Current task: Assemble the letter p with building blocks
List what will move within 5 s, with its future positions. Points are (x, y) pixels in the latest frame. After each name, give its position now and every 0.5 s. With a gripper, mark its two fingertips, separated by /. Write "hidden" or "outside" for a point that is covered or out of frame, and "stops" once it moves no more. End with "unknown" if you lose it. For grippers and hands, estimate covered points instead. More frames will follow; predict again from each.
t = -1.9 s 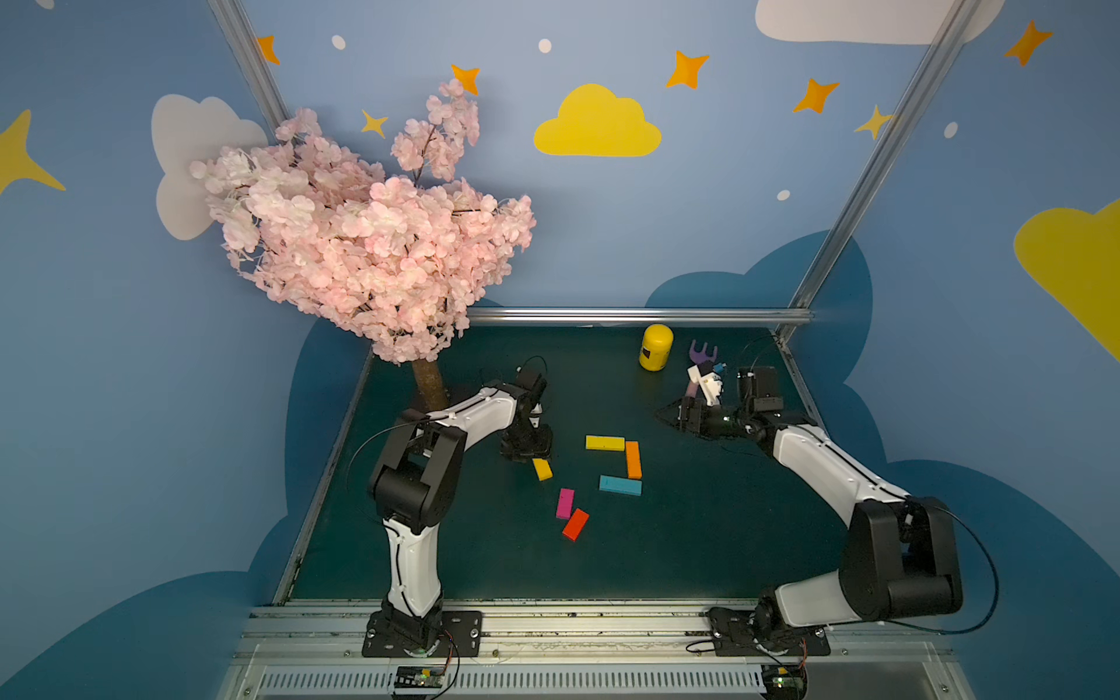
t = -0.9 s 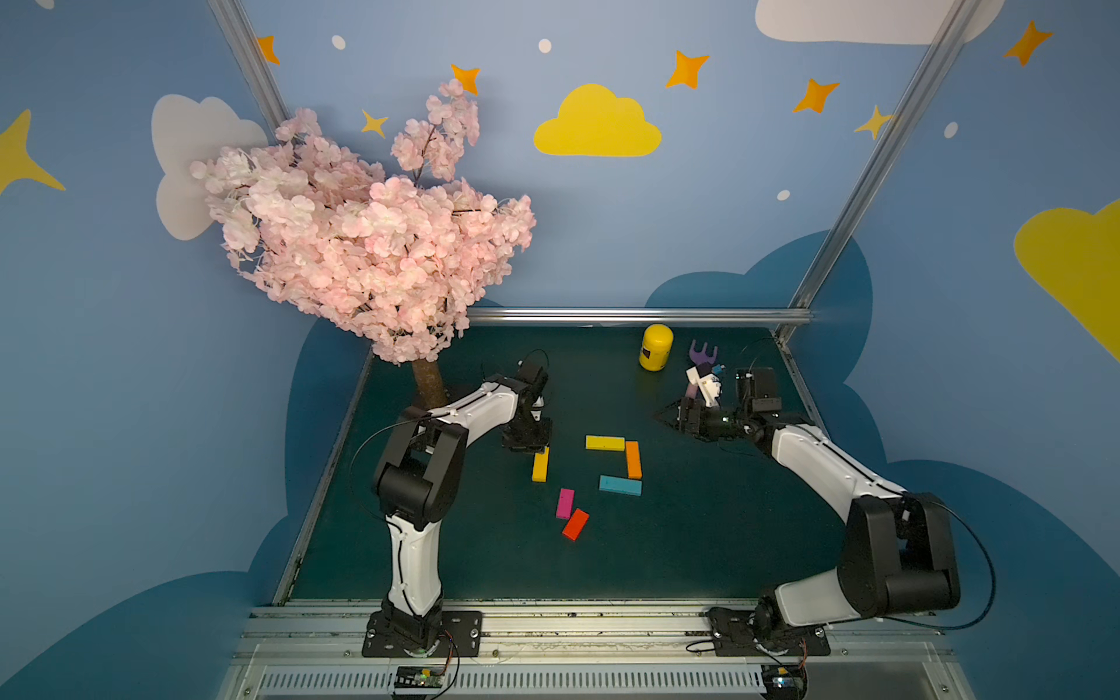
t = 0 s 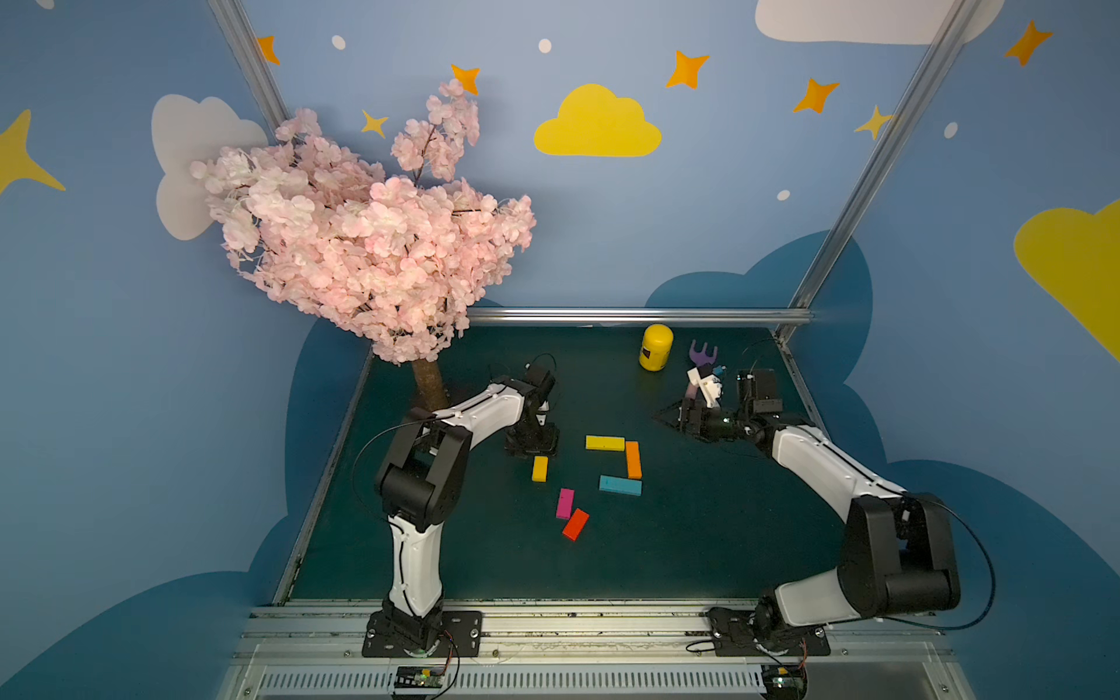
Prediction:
long yellow block: (541, 464) (540, 464) (540, 461) (550, 456) (573, 461) (582, 469) stops
left gripper: (532, 455)/(551, 455) (532, 455)/(550, 456) (533, 452)/(551, 454) (541, 446)/(560, 450) (564, 453)/(583, 456) (574, 460)/(593, 462) stops

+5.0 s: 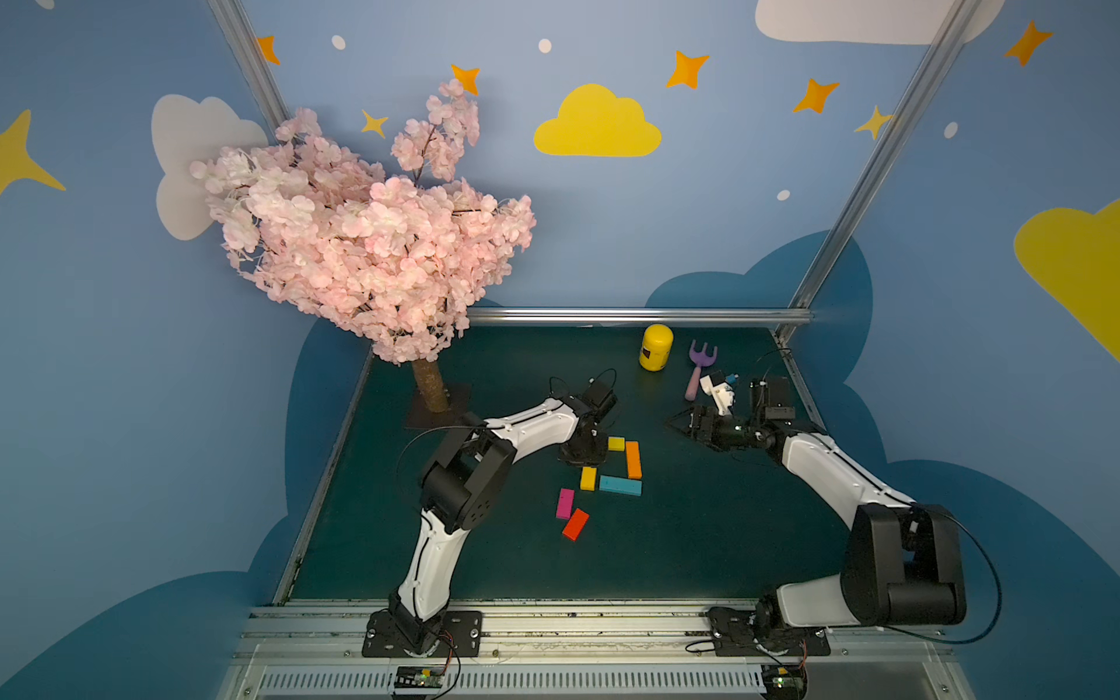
magenta block: (565, 504) (565, 504) (565, 504) (565, 504) (565, 504) (565, 504) (565, 504) (564, 505) (565, 507) (575, 516) (585, 517)
left gripper: (581, 462)/(600, 464) (581, 464)/(602, 464) (574, 457)/(599, 459) (559, 436)/(563, 416) (534, 414)/(532, 391) (519, 408)/(517, 387) stops
right gripper: (667, 420)/(669, 425) (667, 422)/(669, 427) (662, 422)/(664, 427) (622, 454)/(624, 465) (571, 490)/(580, 503) (551, 501)/(571, 506) (549, 506)/(575, 506) (552, 506)/(574, 507) (556, 508)/(575, 508) (566, 518)/(586, 516) (577, 517)/(596, 517)

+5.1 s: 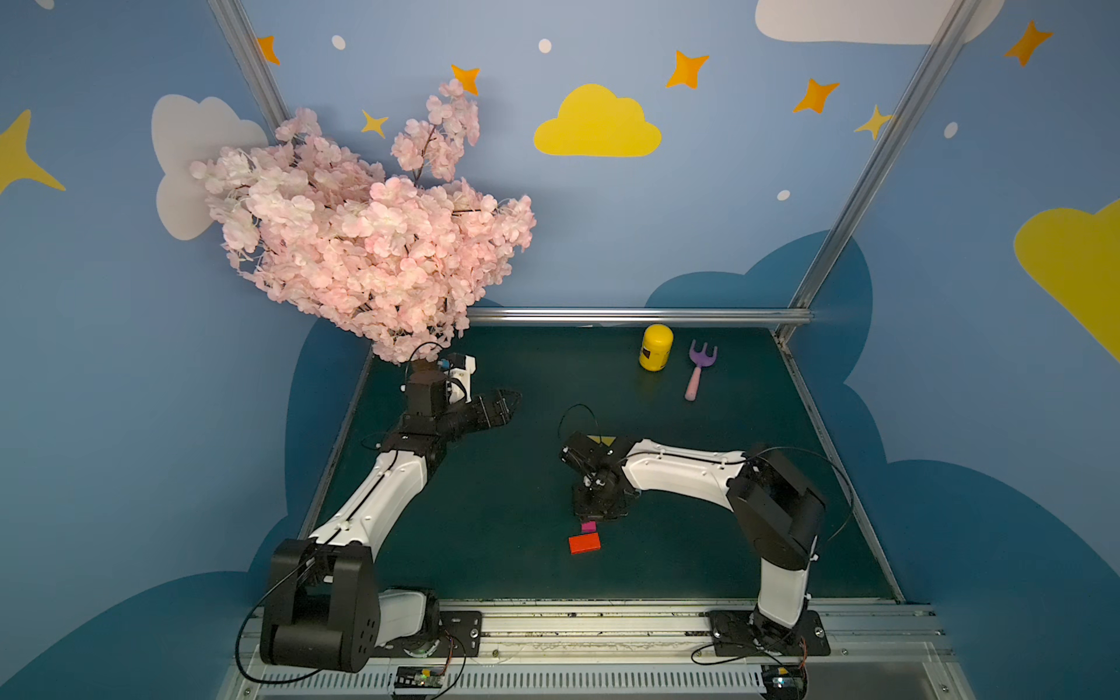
right gripper: (579, 516)/(599, 516) (582, 509)/(602, 509) (581, 506)/(600, 506) (579, 507)/(602, 507) (579, 514)/(601, 511) (580, 537)/(598, 528) (575, 556)/(590, 539) (574, 556)/(583, 532) (577, 555)/(579, 534) (577, 553)/(585, 534) (579, 548)/(593, 534)

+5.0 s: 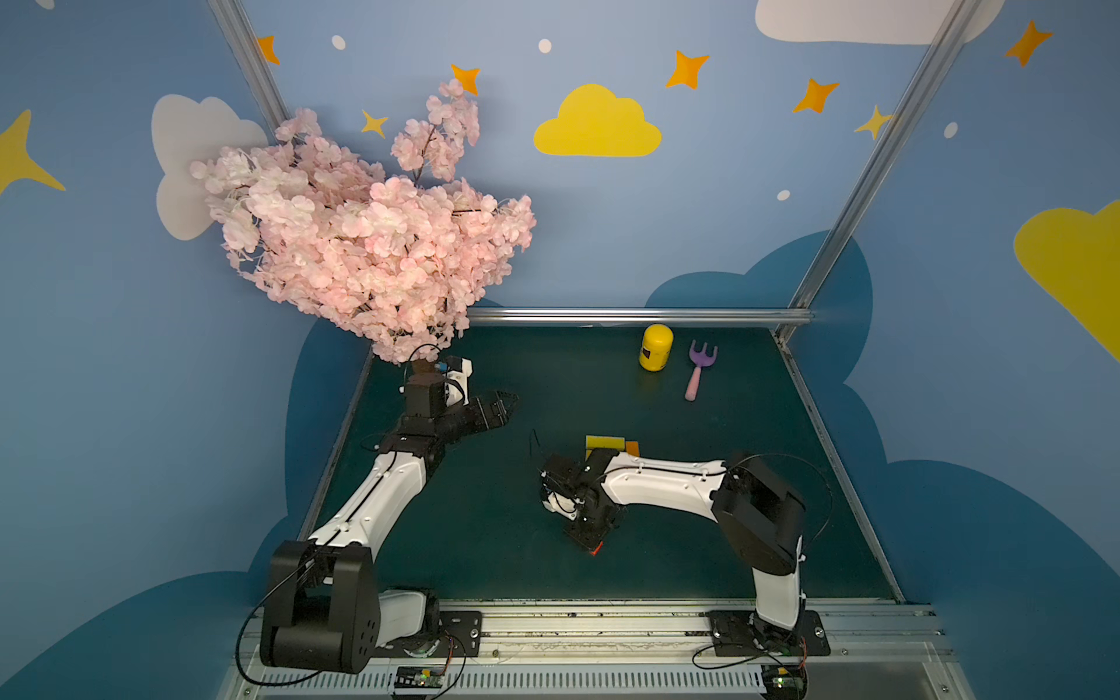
right gripper: (579, 548)/(593, 534) (572, 548)/(590, 540) (572, 545)/(591, 541) (575, 544)/(594, 542) (577, 541)/(597, 541) (581, 538)/(600, 538) (583, 534)/(602, 534) (583, 534)/(602, 534) (583, 532)/(602, 532) stops

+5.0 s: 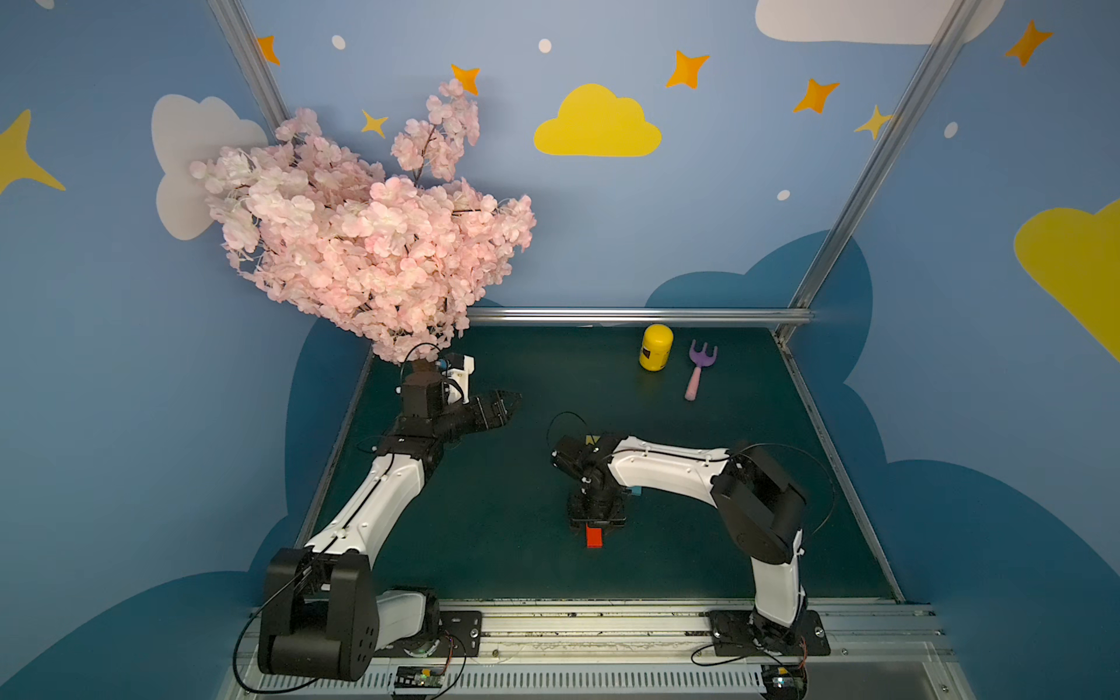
left gripper: (520, 415)/(518, 395) (521, 413)/(520, 395) (531, 418)/(529, 400) (556, 430)/(558, 420) (571, 467)/(571, 460) (575, 465)/(575, 458) (575, 455)/(575, 450) (573, 451)/(573, 445) (574, 451)/(574, 446) (577, 459)/(577, 453) (584, 481)/(584, 476)
right gripper: (579, 525)/(609, 525) (576, 514)/(605, 514) (631, 447)/(643, 453) (628, 447)/(634, 452) (625, 463)/(629, 468) (614, 482)/(618, 487) (607, 490)/(610, 495) (602, 489)/(605, 494) (598, 486)/(602, 491) (601, 476)/(604, 481) (624, 441)/(627, 447)

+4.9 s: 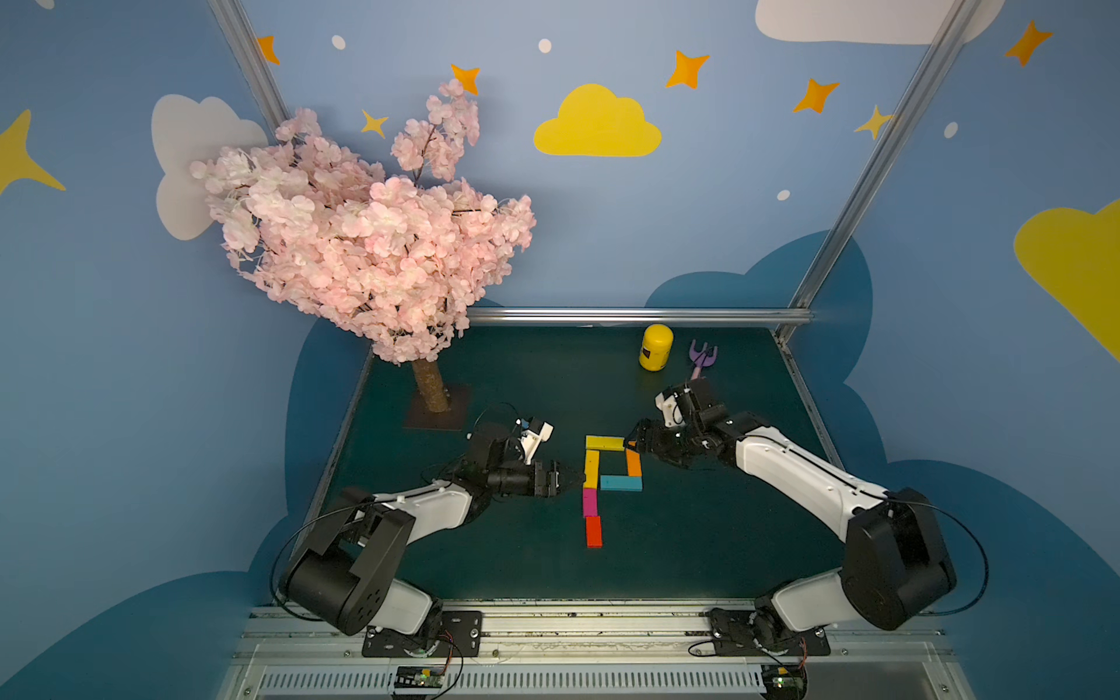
left gripper: (583, 480)/(583, 474) (591, 488)/(591, 483) (595, 492)/(595, 486) (599, 493)/(599, 488) (602, 492)/(602, 487) (603, 491)/(603, 486) (599, 482)/(599, 477) (600, 480)/(600, 474) (605, 481)/(605, 476) stops
right gripper: (623, 441)/(627, 446) (628, 443)/(630, 448) (628, 457)/(630, 462) stops

